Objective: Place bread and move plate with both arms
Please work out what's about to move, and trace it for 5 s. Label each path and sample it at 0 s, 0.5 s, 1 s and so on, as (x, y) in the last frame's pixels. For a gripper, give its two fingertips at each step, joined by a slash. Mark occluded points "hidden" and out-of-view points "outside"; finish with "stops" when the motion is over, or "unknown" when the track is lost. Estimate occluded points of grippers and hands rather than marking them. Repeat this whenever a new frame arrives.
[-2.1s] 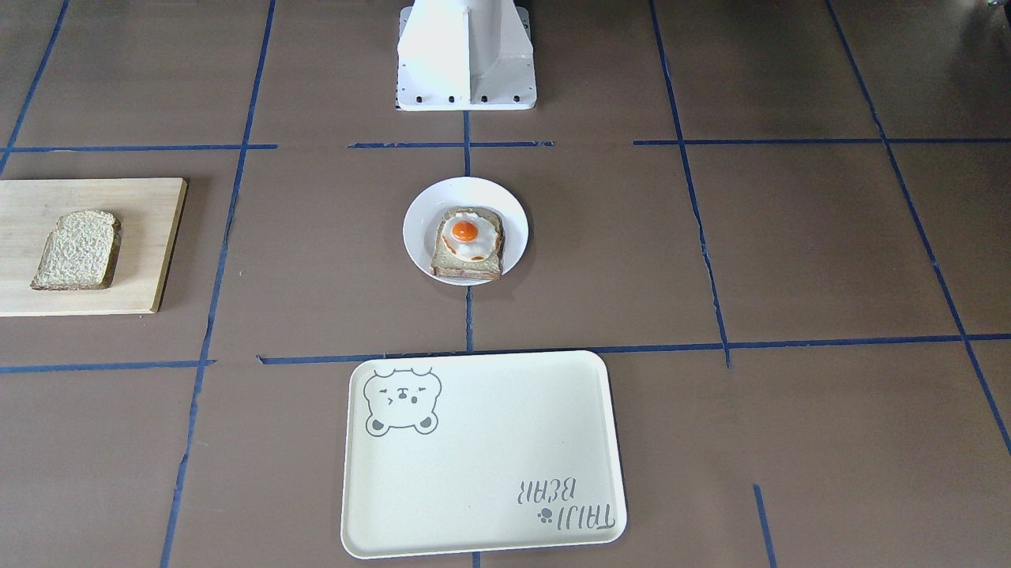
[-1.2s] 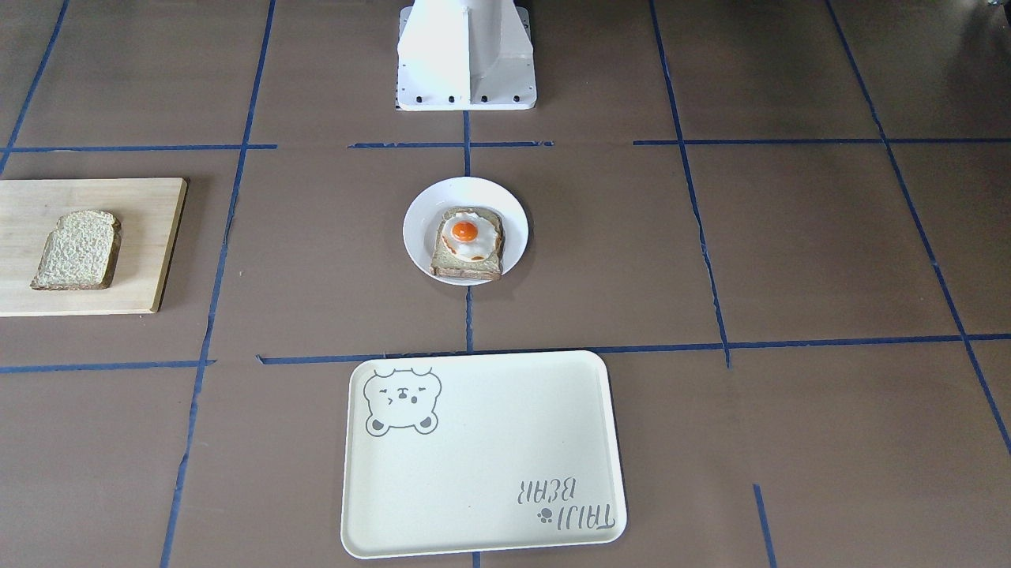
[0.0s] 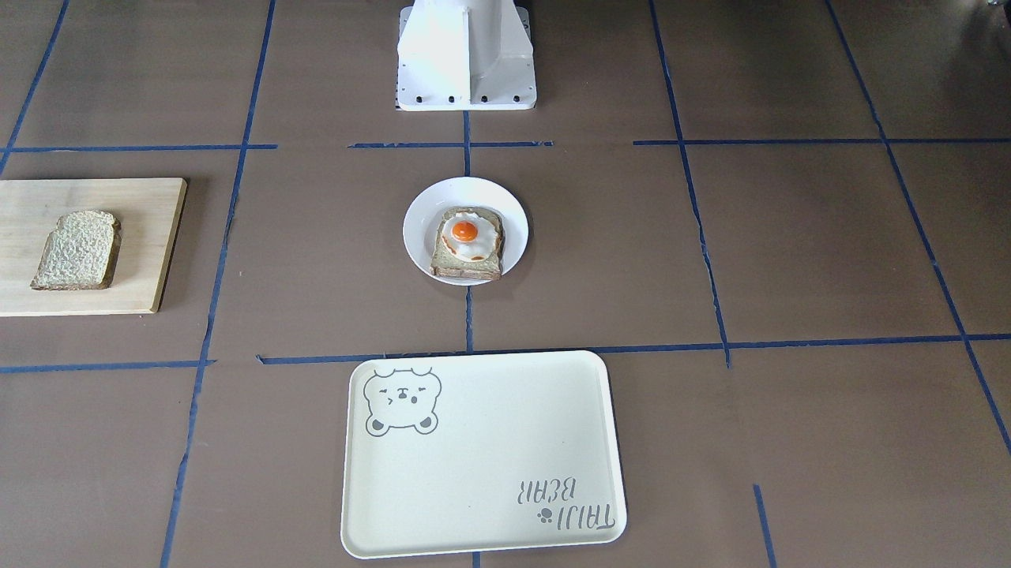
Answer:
plain bread slice: (77, 249) (77, 249) (77, 249) (77, 249) (77, 249) (77, 249) (77, 249) (79, 249) (84, 249) (99, 247) (119, 244)
robot's right gripper: outside outside (44, 242)/outside (62, 245)/(14, 257) (65, 249)/(24, 258) (68, 253)/(37, 261) (68, 254)/(41, 261) (67, 256)/(47, 261) (67, 256)/(51, 260) (61, 258)/(59, 259) (73, 240)/(71, 240)

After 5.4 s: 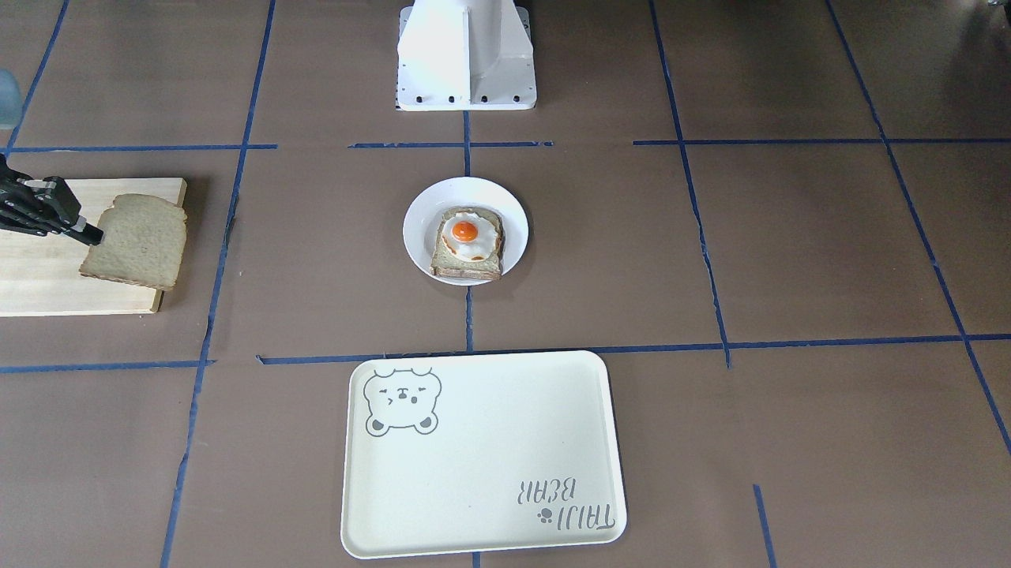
plain bread slice: (136, 241) (258, 235) (380, 228) (474, 223) (473, 226) stops
robot's right gripper: (118, 240)/(117, 240) (281, 241)/(280, 241) (422, 226)/(421, 227) (449, 218)/(448, 219) (451, 226)/(450, 226) (447, 227)/(446, 228) (447, 229)/(446, 230) (445, 234)/(444, 234) (456, 228)/(433, 235) (405, 240)/(352, 250) (281, 254)/(215, 266)

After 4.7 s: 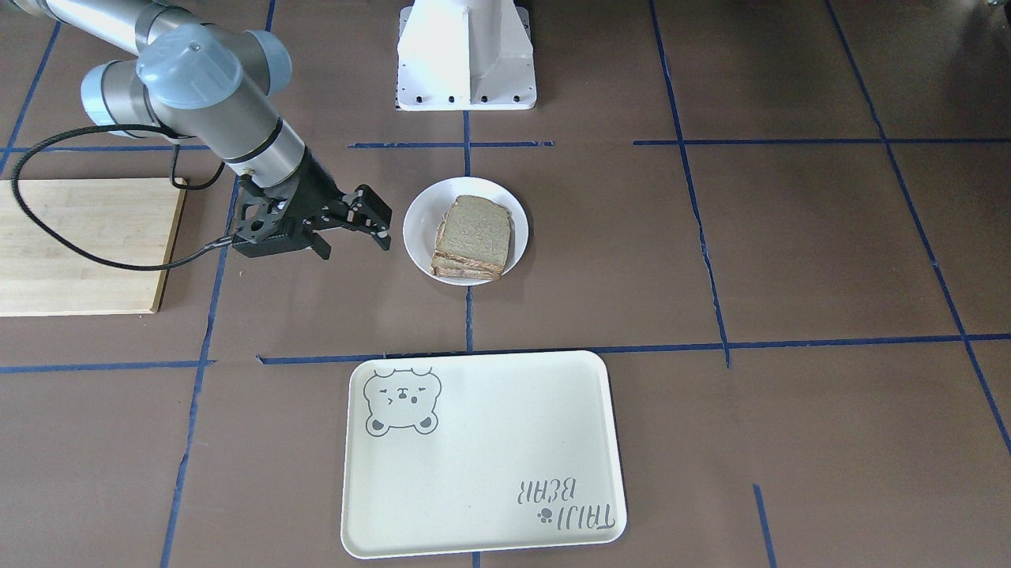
robot's left gripper: outside outside/(974, 229) (897, 236)/(839, 221) (749, 216)/(703, 200) (619, 205)/(580, 192) (557, 218)/(526, 203) (536, 221)/(509, 204) (527, 221)/(503, 208) (517, 225)/(508, 220) stops
robot's right gripper: (357, 253)/(299, 261) (211, 253)/(139, 267) outside outside stops

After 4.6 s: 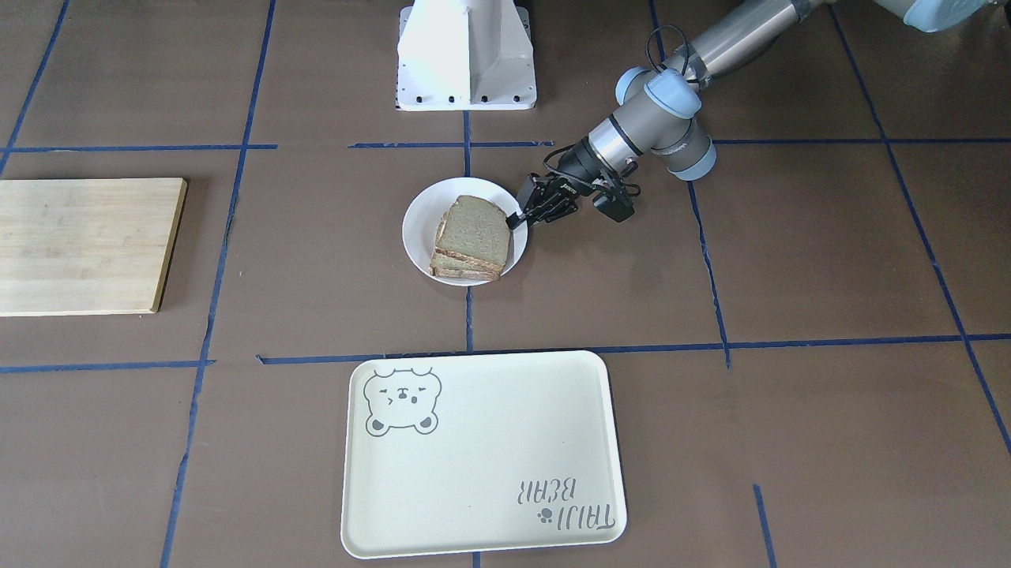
plain bread slice: (474, 232) (469, 227) (465, 222) (460, 216) (469, 243) (490, 343) (508, 440) (503, 456) stops
round white plate: (464, 232) (460, 226) (455, 221) (450, 215) (456, 243) (475, 343) (492, 438) (489, 454) stops
bread slice with fried egg: (468, 245) (463, 239) (459, 234) (455, 229) (464, 257) (485, 360) (503, 459) (500, 473) stops
robot's left gripper: (515, 229)/(508, 226) (512, 230)/(509, 228) (506, 221)/(504, 220) (500, 206)/(499, 205) (505, 225)/(504, 224) (526, 324)/(525, 323) (537, 408)/(536, 408) (531, 420)/(529, 421) (539, 417)/(530, 422) (588, 412)/(574, 421) (692, 407)/(667, 416)

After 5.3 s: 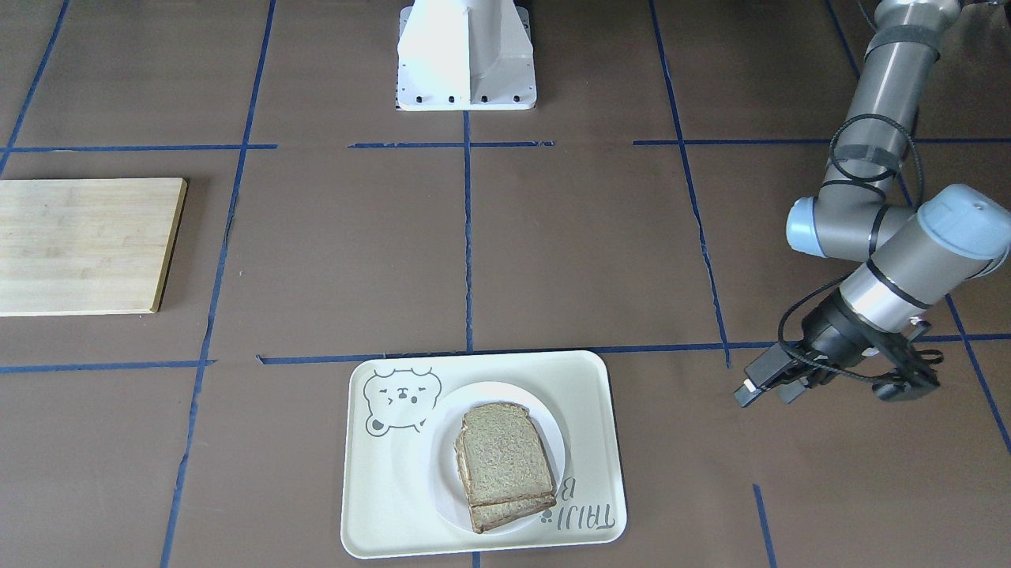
robot's left gripper: (776, 399)/(738, 401) (945, 369)/(886, 357) outside/(1008, 263) outside outside outside stops

